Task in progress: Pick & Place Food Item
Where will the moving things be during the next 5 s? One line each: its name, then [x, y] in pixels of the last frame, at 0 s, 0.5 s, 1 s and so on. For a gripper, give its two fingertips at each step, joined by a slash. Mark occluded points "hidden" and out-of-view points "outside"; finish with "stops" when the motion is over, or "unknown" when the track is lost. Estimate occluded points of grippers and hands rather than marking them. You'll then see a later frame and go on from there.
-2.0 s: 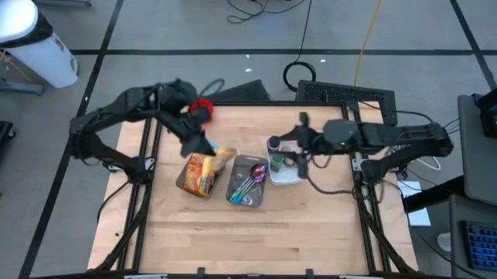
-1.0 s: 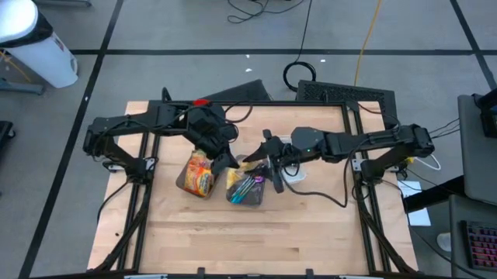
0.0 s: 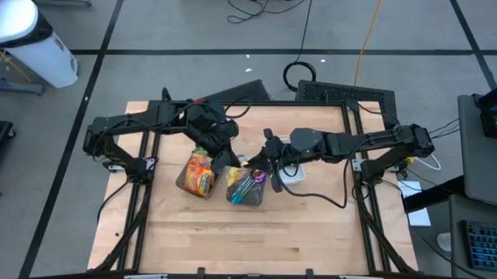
yellow snack bag: [243, 170] [245, 169] [244, 164] [244, 158] [244, 153] [244, 150] [244, 150] [243, 150] [241, 152] [214, 157] [202, 162]
robot's left gripper: [241, 166]/[241, 167] [242, 156]/[242, 159] [248, 144]/[249, 148] [242, 143]/[243, 149] [243, 143]/[244, 149] [243, 142]/[244, 148] [242, 140]/[244, 145] [242, 143]/[243, 144] [242, 146]/[242, 146] [214, 150]/[214, 150] [191, 159]/[191, 159]
robot's right gripper: [244, 164]/[244, 164] [248, 157]/[248, 157] [249, 149]/[249, 149] [249, 143]/[249, 143] [248, 138]/[248, 138] [248, 136]/[248, 136] [248, 137]/[248, 137] [248, 137]/[248, 137] [248, 139]/[248, 138] [254, 140]/[255, 130] [258, 146]/[259, 136]

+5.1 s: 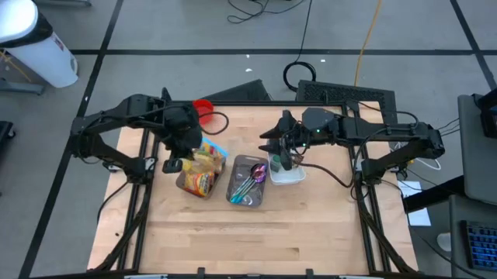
yellow snack bag: [200, 163] [200, 157] [189, 166] [183, 173] [186, 175] [191, 175] [195, 177] [195, 184] [193, 189] stops
dark gray tray: [201, 174] [201, 174] [201, 174] [201, 174] [201, 174] [201, 174] [201, 174] [199, 176] [195, 182] stops
robot's left gripper: [191, 161]/[191, 161] [191, 152]/[191, 152] [183, 164]/[183, 164] [173, 172]/[173, 172] [178, 173]/[178, 173] [183, 173]/[183, 173] [185, 176]/[185, 176] [196, 181]/[196, 181] [195, 183]/[195, 183] [200, 177]/[198, 181] [205, 164]/[200, 173]
robot's right gripper: [259, 147]/[260, 137] [259, 146]/[260, 137] [259, 144]/[261, 135] [259, 141]/[262, 132] [260, 139]/[262, 131] [260, 138]/[263, 130] stops

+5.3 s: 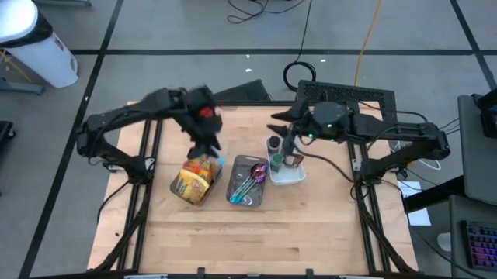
robot's left gripper: [219, 151]/[217, 159] [201, 115]/[201, 117] [193, 125]/[193, 125] [182, 129]/[182, 129] [181, 132]/[181, 132] [188, 133]/[188, 134] [191, 136]/[191, 138] [191, 136]/[192, 137] [194, 142]/[194, 143] stops
robot's right gripper: [267, 125]/[271, 117] [302, 118]/[303, 116] [316, 128]/[316, 127] [327, 129]/[327, 129] [326, 132]/[326, 132] [319, 136]/[319, 136] [315, 142]/[315, 142] stops

